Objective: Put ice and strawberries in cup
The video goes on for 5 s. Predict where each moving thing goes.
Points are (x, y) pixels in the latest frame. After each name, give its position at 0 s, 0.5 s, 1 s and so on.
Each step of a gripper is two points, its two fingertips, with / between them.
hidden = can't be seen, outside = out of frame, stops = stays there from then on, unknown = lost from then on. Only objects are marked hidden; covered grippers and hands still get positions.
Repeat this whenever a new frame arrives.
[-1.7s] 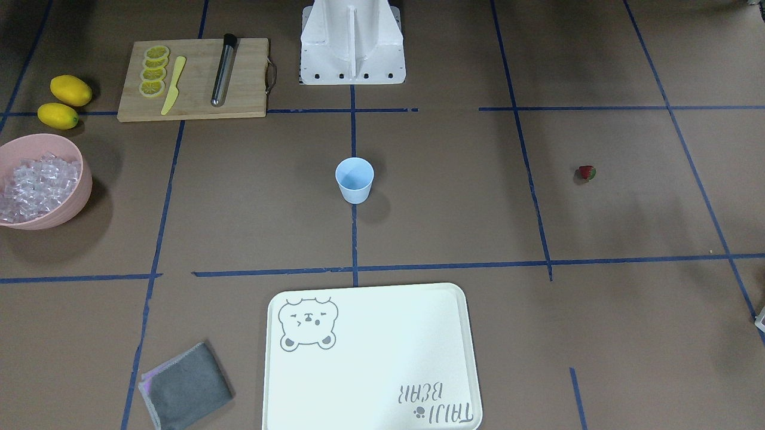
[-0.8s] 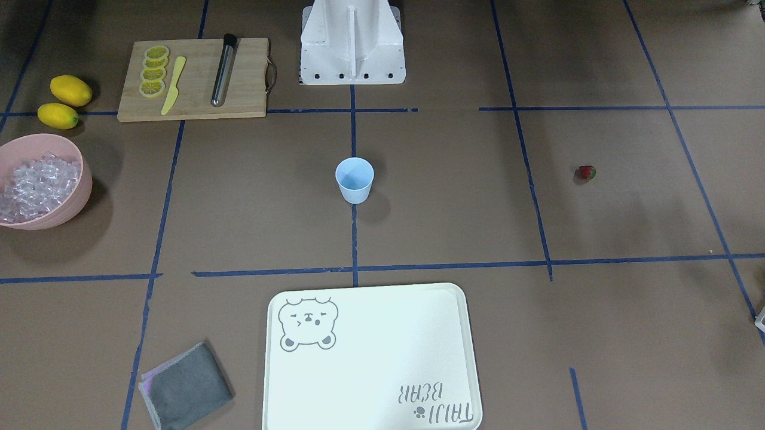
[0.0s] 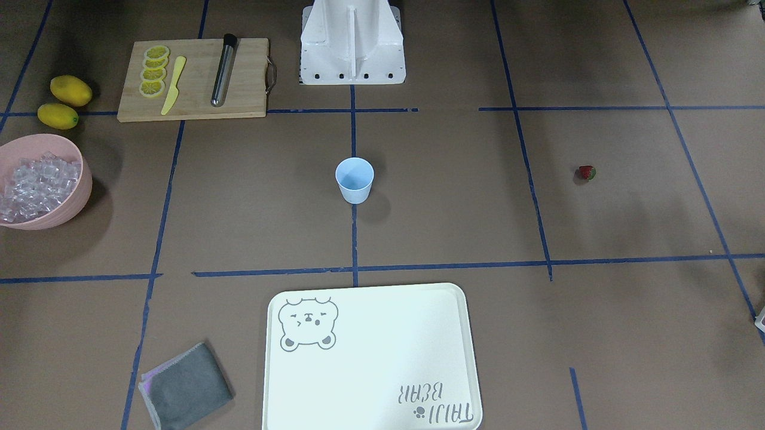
clear ice cube: (24, 188) (24, 188) (24, 188) (24, 188) (24, 188) hidden hidden hidden hidden (55, 142) (130, 134)
black robot gripper: outside outside (0, 188)/(20, 178) (0, 190)/(33, 180) (0, 192)/(48, 183) outside outside outside outside (48, 147)/(65, 142) (123, 139)/(139, 134)

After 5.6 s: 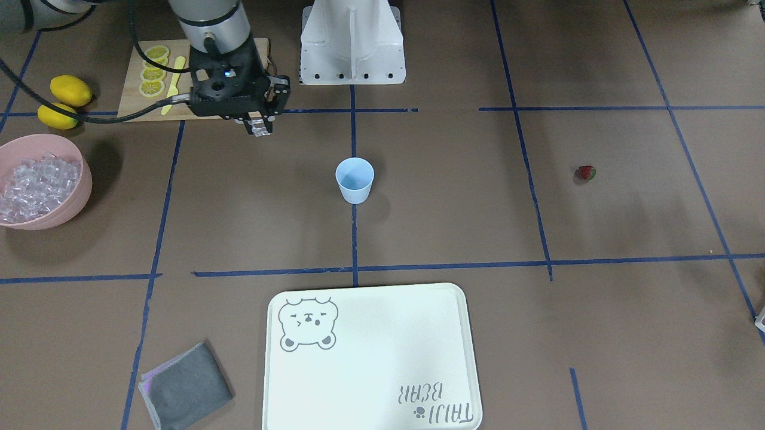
clear ice cube: (259, 128) (329, 147) (345, 162) (353, 176) (359, 185) stops
black robot gripper: (250, 131)/(269, 129) (320, 151)/(339, 151) (328, 157)/(358, 156) (329, 161)/(371, 160) (318, 166)/(368, 164) (288, 172)/(341, 167) (192, 180)/(248, 169) (100, 183)/(158, 167) (14, 178)/(73, 158) (4, 180)/(59, 162) (0, 182)/(49, 166)

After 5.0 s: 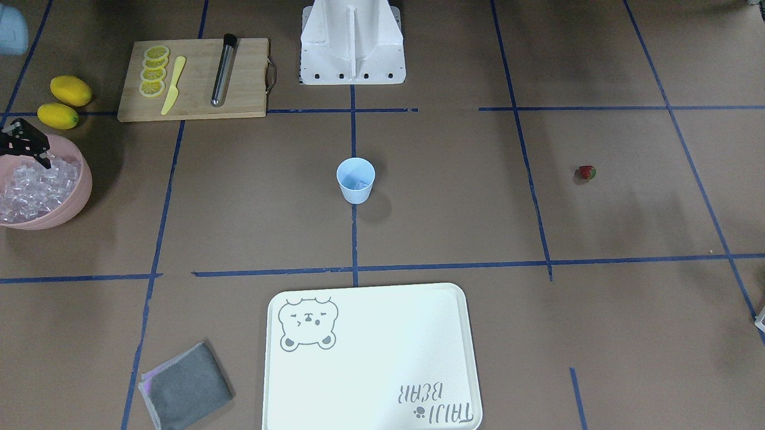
clear ice cube: (55, 172) (55, 172) (55, 172) (55, 172) (55, 172) (55, 172) hidden hidden hidden (88, 168) (197, 154)
black robot gripper: (0, 182)/(49, 166) (15, 183)/(65, 164) (23, 183)/(72, 163) (27, 182)/(72, 163) (32, 180)/(72, 163) (49, 177)/(63, 170) outside outside outside (82, 173)/(98, 169) (191, 158)/(206, 157)

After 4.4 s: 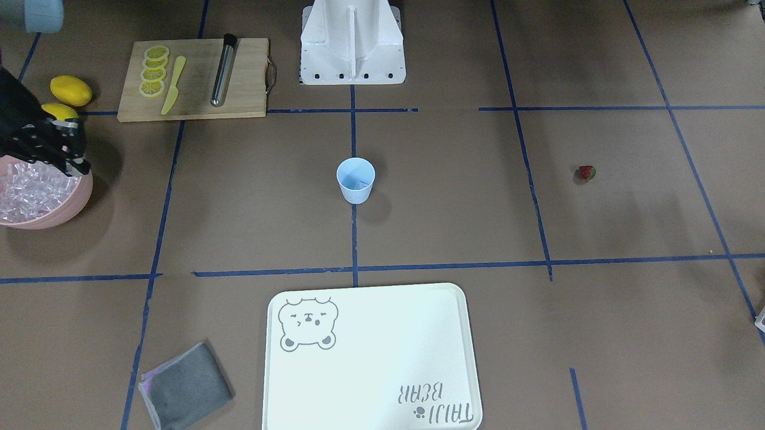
clear ice cube: (76, 170) (186, 156) (256, 152) (300, 153) (345, 155) (352, 166) (352, 178) (351, 186) stops
black robot gripper: (71, 174)/(86, 171) (180, 160)/(194, 158) (250, 155)/(264, 154) (294, 157)/(308, 156) (339, 159)/(352, 158) (340, 159)/(366, 159) (333, 160)/(374, 159) (304, 163)/(356, 160) (232, 173)/(287, 164) (163, 181)/(217, 167) (108, 179)/(147, 164)

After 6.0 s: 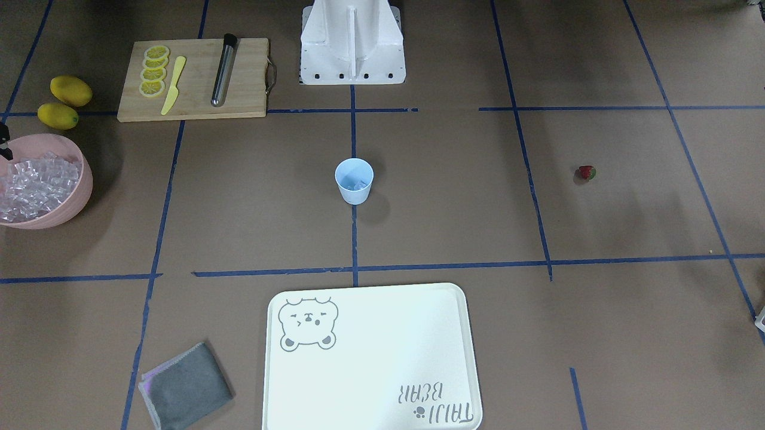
clear ice cube: (27, 179) (27, 179) (27, 179) (27, 179) (27, 179) (27, 179) (27, 179) (28, 174) (28, 169) (29, 163) (101, 158)
black robot gripper: (0, 173)/(11, 159) (0, 179)/(23, 165) (0, 184)/(34, 171) (0, 185)/(42, 171) (1, 184)/(47, 170) (10, 183)/(41, 173) (18, 182)/(35, 176) (19, 177)/(36, 172) (20, 172)/(37, 167) (20, 167)/(38, 162) (93, 162)/(111, 158)

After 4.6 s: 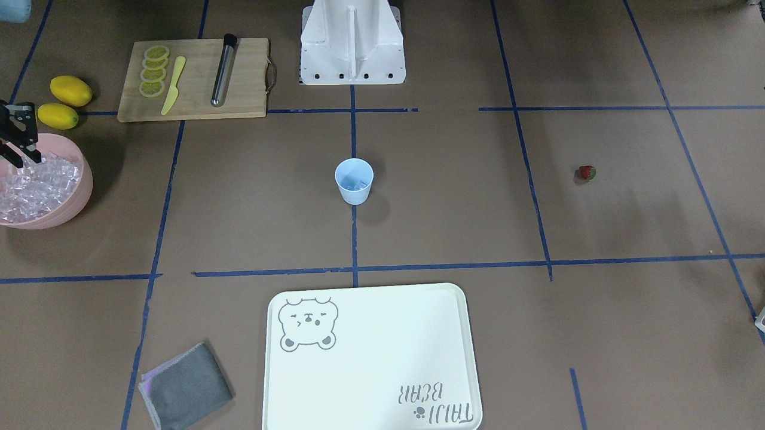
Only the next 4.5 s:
clear ice cube: (29, 162) (116, 157) (203, 152) (279, 150) (312, 159) (345, 167) (354, 174) (355, 181) stops
black robot gripper: (20, 166)/(38, 161) (108, 161)/(126, 157) (196, 157)/(213, 154) (271, 155)/(288, 152) (304, 162)/(321, 160) (337, 170)/(353, 169) (340, 170)/(368, 167) (330, 167)/(376, 162) (310, 170)/(362, 165) (295, 173)/(349, 167)

